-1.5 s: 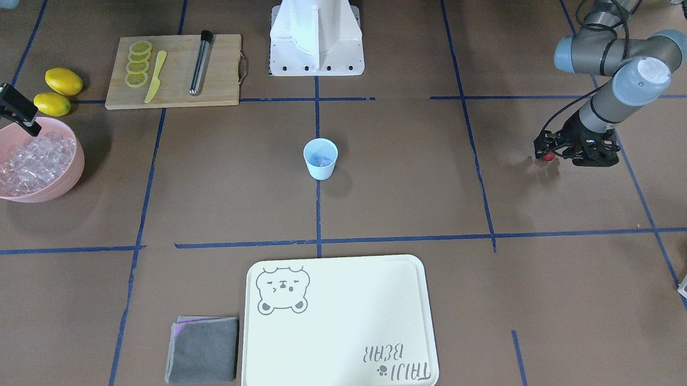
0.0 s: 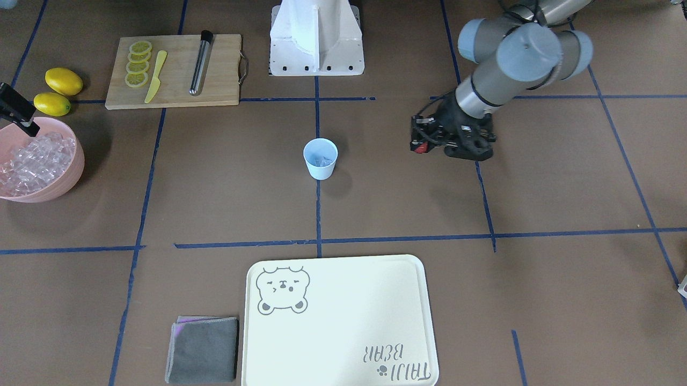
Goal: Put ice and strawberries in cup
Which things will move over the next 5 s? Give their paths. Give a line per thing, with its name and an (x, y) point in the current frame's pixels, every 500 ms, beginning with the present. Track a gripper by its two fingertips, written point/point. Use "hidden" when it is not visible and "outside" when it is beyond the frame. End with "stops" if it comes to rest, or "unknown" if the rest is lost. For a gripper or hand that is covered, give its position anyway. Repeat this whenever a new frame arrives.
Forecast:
red strawberry: (422, 147) (369, 139) (346, 147) (328, 158) (317, 164) stops
right gripper: (413, 149)/(429, 145) (360, 141)/(376, 138) (341, 142)/(363, 141) (327, 143)/(355, 145) (355, 149)/(388, 154) (424, 160)/(458, 166) outside outside outside outside outside

